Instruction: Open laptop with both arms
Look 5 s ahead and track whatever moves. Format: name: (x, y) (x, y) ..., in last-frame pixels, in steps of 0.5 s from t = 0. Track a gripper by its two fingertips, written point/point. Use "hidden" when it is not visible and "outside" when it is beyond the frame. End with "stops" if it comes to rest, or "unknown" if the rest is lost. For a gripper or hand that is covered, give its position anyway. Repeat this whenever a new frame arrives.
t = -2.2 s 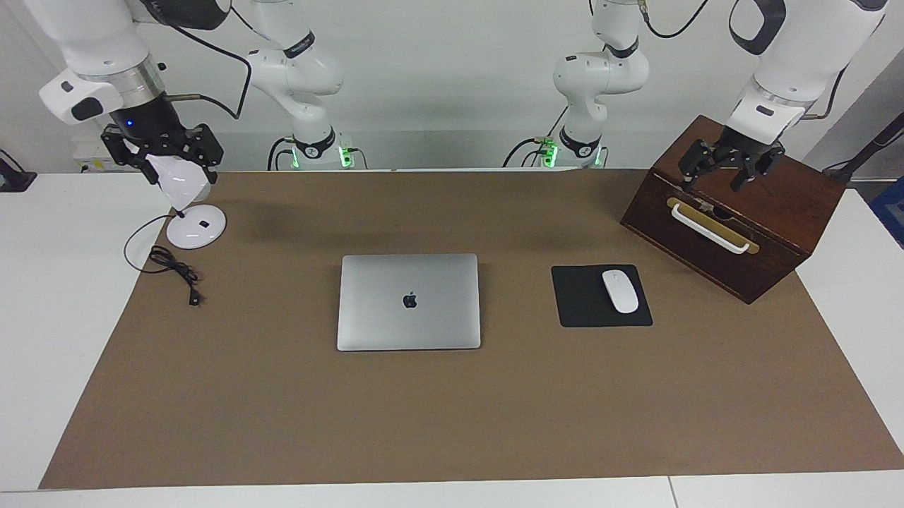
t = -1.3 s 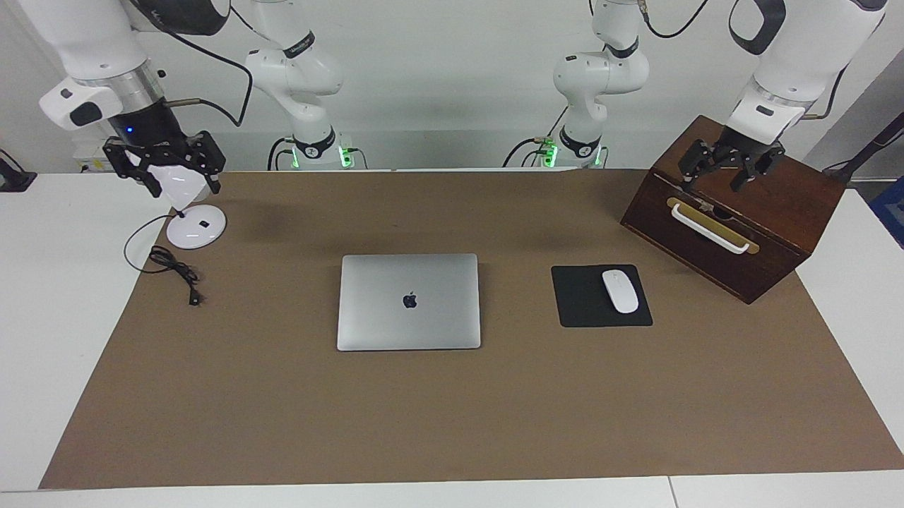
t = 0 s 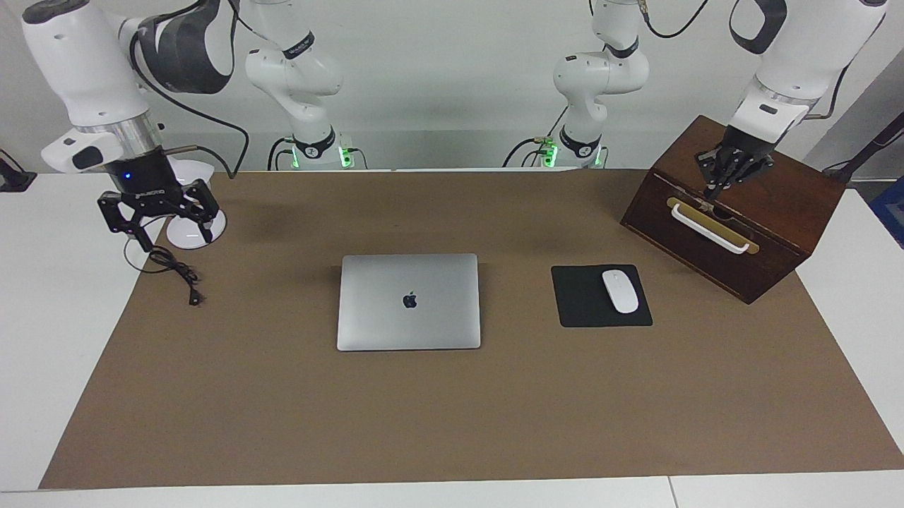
robot's left gripper: (712, 196)/(713, 196) (690, 214)/(691, 214) (639, 237)/(640, 237) (603, 234)/(603, 234) (572, 234)/(573, 234) (537, 252)/(538, 252) (508, 259)/(508, 259) (488, 258)/(488, 258) (476, 270)/(476, 271) (472, 278)/(472, 278) (470, 280)/(470, 280)
robot's right gripper: (155, 253)/(209, 245) (214, 280)/(255, 269) (291, 284)/(320, 278) (343, 263)/(364, 262) (386, 241)/(403, 243) (387, 239)/(405, 243) (392, 238)/(411, 243) (393, 245)/(412, 252) (390, 252)/(409, 260) stops

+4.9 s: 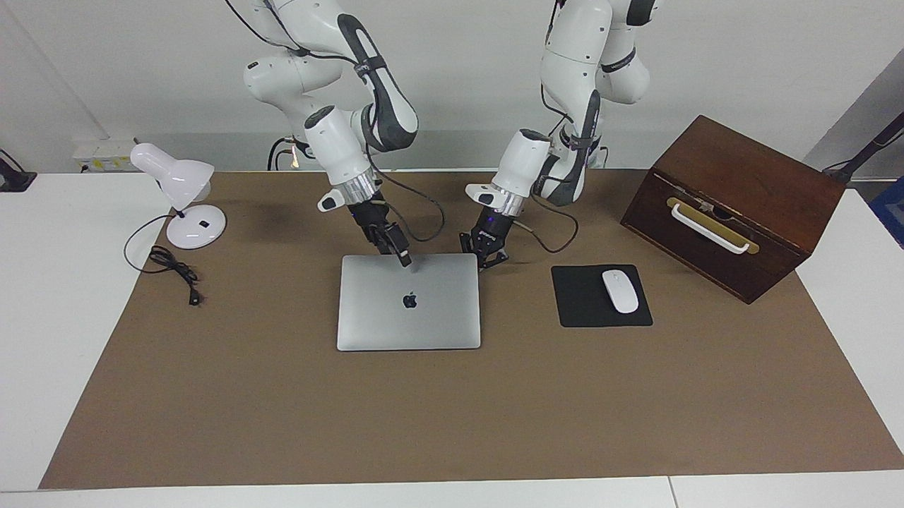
robot's right gripper: (388, 257)/(406, 265) (391, 259)/(409, 266) (398, 264)/(416, 270) (406, 270)/(425, 275) (409, 279)/(428, 282) (406, 293)/(424, 295) (392, 304)/(410, 307) (387, 312)/(404, 315) (417, 297)/(436, 296) (450, 272)/(469, 263) (368, 311)/(396, 296)

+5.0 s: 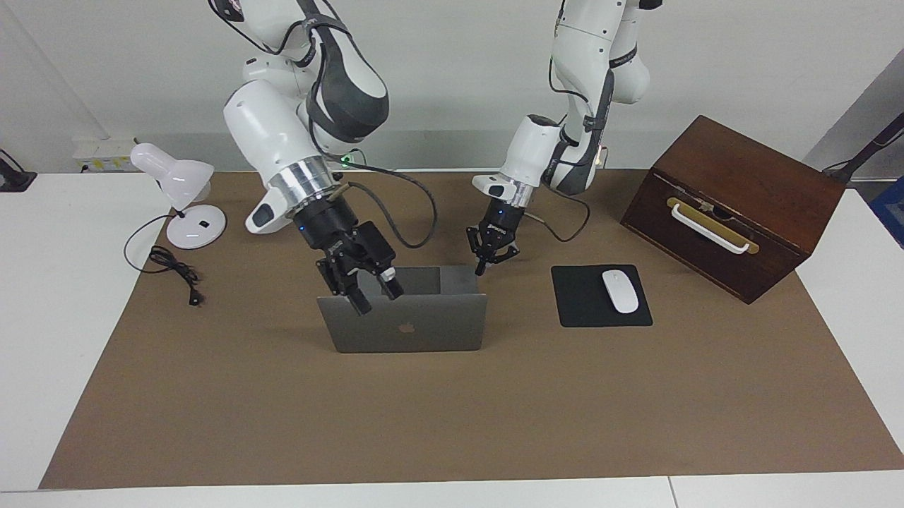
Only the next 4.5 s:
robot's left gripper: (479, 276)/(479, 276) (503, 268)/(503, 268) (530, 261)/(530, 261) (568, 241)/(568, 241) (618, 221)/(623, 222) (636, 206)/(677, 209) (674, 194)/(722, 195) (687, 197)/(735, 197) (696, 193)/(745, 192) (696, 194)/(744, 193)
robot's right gripper: (368, 311)/(396, 296) (305, 321)/(345, 307) (213, 274)/(261, 269) (147, 201)/(203, 203) (142, 165)/(199, 168) (148, 166)/(204, 168) (170, 180)/(224, 181) (186, 186)/(239, 186) stops

